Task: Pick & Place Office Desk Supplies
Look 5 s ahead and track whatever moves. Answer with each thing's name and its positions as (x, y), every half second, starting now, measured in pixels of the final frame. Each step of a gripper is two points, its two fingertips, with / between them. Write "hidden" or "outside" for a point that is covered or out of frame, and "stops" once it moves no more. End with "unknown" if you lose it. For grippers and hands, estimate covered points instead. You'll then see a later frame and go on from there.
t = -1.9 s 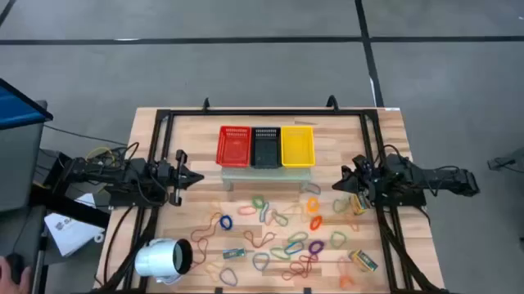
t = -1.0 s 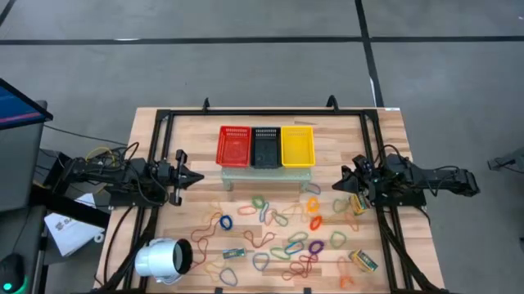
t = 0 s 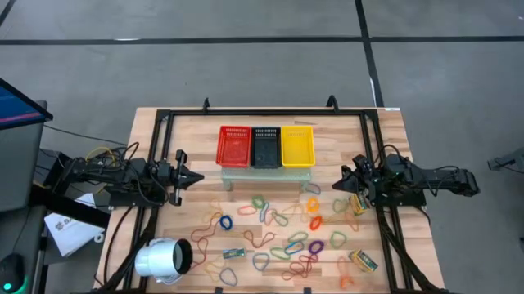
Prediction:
robot's left gripper: (204, 177)/(204, 177) (203, 175)/(203, 175) (202, 175)/(202, 175) (197, 170)/(197, 171) (196, 169)/(196, 169) (216, 201)/(216, 202) (225, 233)/(222, 240) (232, 231)/(225, 254) (235, 240)/(230, 263) (239, 248)/(235, 268) (239, 245)/(236, 264)
robot's right gripper: (332, 187)/(331, 186) (332, 187)/(332, 186) (331, 180)/(331, 180) (331, 173)/(331, 173) (357, 155)/(355, 152) (346, 159)/(344, 150) (343, 165)/(341, 153) (342, 168)/(340, 156) stops

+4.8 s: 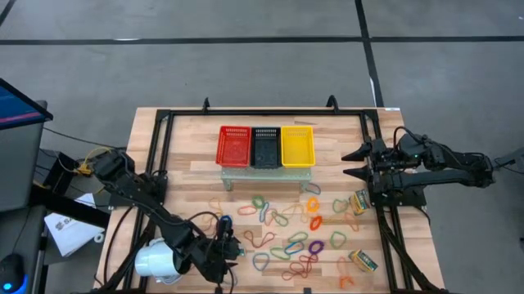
yellow and green crayon box: (234, 253) (234, 252) (233, 251) (233, 239) (235, 183) (237, 127) (235, 123) (233, 130) stops
robot's left gripper: (240, 244)/(237, 264) (238, 245)/(237, 264) (233, 247)/(233, 256) (235, 241)/(235, 248) (237, 170)/(238, 177) (237, 120)/(239, 127) (232, 122)/(232, 128) (229, 129)/(229, 135) (233, 132)/(233, 138) (234, 124)/(234, 136) (232, 117)/(233, 132)

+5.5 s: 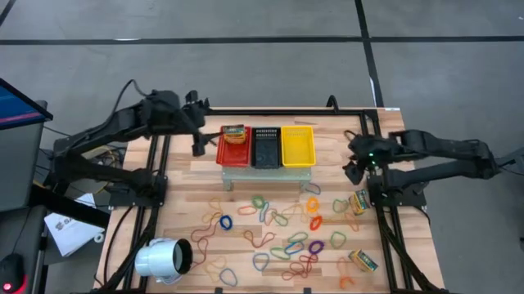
yellow and green crayon box: (359, 202) (359, 202) (359, 202) (359, 202) (358, 203) (342, 203) (326, 204) (314, 200) (304, 193) (292, 190) (278, 193)
green rubber band: (341, 205) (341, 205) (341, 205) (340, 205) (340, 205) hidden hidden hidden hidden (326, 206) (326, 206)
robot's left gripper: (222, 115)/(225, 132) (195, 121)/(196, 139) (197, 131)/(197, 149) (199, 132)/(199, 150) (199, 132)/(200, 150) (199, 132)/(199, 150) (218, 144)/(216, 162) (270, 164)/(265, 180) (284, 177)/(277, 192) (269, 167)/(261, 183) (265, 178)/(256, 194)
robot's right gripper: (343, 168)/(350, 159) (358, 188)/(367, 179) (360, 201)/(372, 192) (354, 206)/(367, 198) (358, 204)/(363, 200) (354, 205)/(357, 203) (329, 207)/(330, 204) (320, 209)/(321, 205) (311, 200)/(312, 196) (295, 192)/(295, 186) (278, 196)/(278, 190)

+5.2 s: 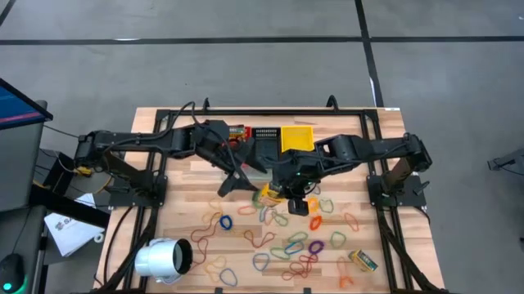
yellow and green crayon box: (273, 194) (274, 190) (273, 189) (272, 189) (272, 188) (273, 188) (274, 187) (256, 164) (230, 137) (231, 142) (232, 144)
robot's left gripper: (267, 174)/(259, 190) (270, 176)/(265, 193) (274, 178)/(269, 195) (274, 179)/(270, 194) (274, 180)/(271, 192) (273, 183)/(271, 190) (273, 183)/(271, 190) (262, 169)/(260, 176) (230, 134)/(232, 142) (232, 139)/(233, 145) (229, 140)/(230, 146)
robot's right gripper: (278, 195)/(277, 190) (277, 193)/(277, 187) (276, 193)/(276, 187) (276, 193)/(276, 187) (276, 193)/(275, 187) (276, 193)/(275, 187) (277, 198)/(276, 186) (311, 185)/(309, 166) (332, 190)/(333, 169) (332, 203)/(331, 183) (329, 208)/(329, 188)

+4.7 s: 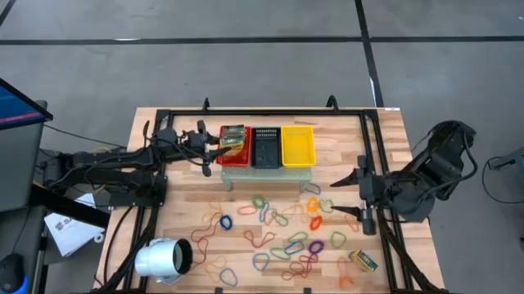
robot's left gripper: (231, 141)/(232, 147) (230, 138)/(231, 144) (236, 141)/(236, 147) (235, 138)/(236, 145) (232, 133)/(235, 145) (219, 126)/(223, 138) (207, 138)/(208, 153) (208, 144)/(207, 159) stops
robot's right gripper: (330, 207)/(330, 187) (329, 208)/(329, 188) (329, 208)/(329, 188) (327, 213)/(326, 193) (328, 215)/(327, 194) (327, 207)/(329, 188) (346, 223)/(355, 210) (356, 249)/(366, 236) (365, 268)/(376, 257) (364, 267)/(374, 257) (366, 266)/(371, 261)

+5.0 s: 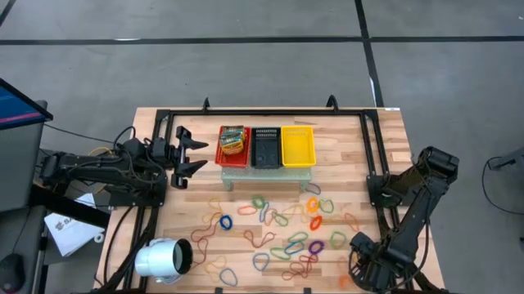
yellow and green crayon box: (363, 261) (344, 251) (325, 241) (313, 231) (310, 229) (306, 228) (305, 226) (300, 219) (298, 216) stops
robot's left gripper: (208, 144)/(208, 159) (215, 150)/(213, 164) (251, 178)/(248, 192) (280, 186)/(278, 203) (297, 199)/(294, 216) (299, 202)/(296, 220) (303, 206)/(300, 223) (301, 204)/(299, 221) (301, 201)/(299, 218) (301, 201)/(299, 216) (300, 206)/(299, 214)
robot's right gripper: (366, 266)/(371, 261) (360, 262)/(363, 257) (334, 244)/(335, 238) (322, 234)/(323, 228) (320, 235)/(321, 229) (316, 229)/(316, 223) (312, 228)/(313, 222) (306, 221)/(306, 216) (302, 220)/(302, 214) stops

